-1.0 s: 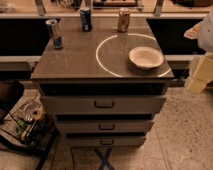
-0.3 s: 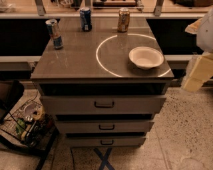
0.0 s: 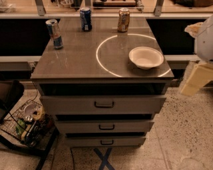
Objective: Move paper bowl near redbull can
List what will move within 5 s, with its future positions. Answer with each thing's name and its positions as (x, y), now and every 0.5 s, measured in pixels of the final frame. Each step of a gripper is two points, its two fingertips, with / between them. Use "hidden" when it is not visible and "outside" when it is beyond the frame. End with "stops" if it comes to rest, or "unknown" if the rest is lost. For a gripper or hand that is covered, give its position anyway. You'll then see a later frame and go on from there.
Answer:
white paper bowl: (146, 58) (146, 58) (146, 58) (146, 58) (146, 58) (146, 58) (146, 58) (146, 57) (145, 55) (148, 52) (145, 44)
robot gripper: (186, 30)/(182, 94) (172, 23)/(166, 85) (161, 15)/(154, 73) (159, 15)/(152, 72) (157, 20)/(151, 74) (157, 26)/(151, 75) (158, 30)/(152, 76) (152, 43)/(149, 71) (152, 50)/(149, 64) (150, 54)/(148, 63) (147, 49)/(146, 56)

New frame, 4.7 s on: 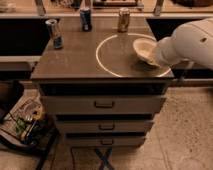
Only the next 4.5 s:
white paper bowl: (148, 51) (143, 41) (138, 30) (127, 23) (106, 22) (86, 30) (73, 39) (64, 46) (62, 51) (61, 55)
robot gripper: (149, 56)/(148, 62) (145, 46)/(145, 53) (142, 36)/(142, 44) (133, 29)/(134, 37) (114, 28)/(116, 36) (96, 34)/(100, 42) (83, 42)/(88, 49) (75, 48)/(80, 55) (72, 52)/(77, 58) (70, 55)/(75, 60)

